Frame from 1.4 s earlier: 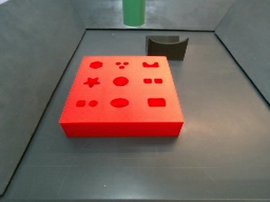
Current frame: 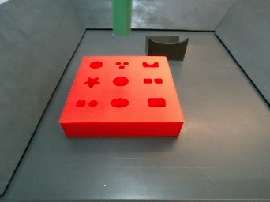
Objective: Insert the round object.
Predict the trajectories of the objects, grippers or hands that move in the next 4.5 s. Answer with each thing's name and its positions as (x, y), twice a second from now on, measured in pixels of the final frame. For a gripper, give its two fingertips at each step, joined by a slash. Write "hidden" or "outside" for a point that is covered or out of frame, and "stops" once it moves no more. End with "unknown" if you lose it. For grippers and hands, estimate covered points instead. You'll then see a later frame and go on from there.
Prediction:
green cylinder: (122, 6) (111, 11) (102, 16) (109, 23) (117, 34) (120, 46) (120, 54) (121, 62) (122, 71) (124, 78)
gripper: outside outside (112, 4)/(90, 1) (116, 15)/(95, 12) (126, 26)/(107, 24) (133, 42)/(115, 41) (129, 51)/(111, 49) (128, 58)/(111, 56) (133, 71)/(117, 69) (131, 78)/(116, 75)

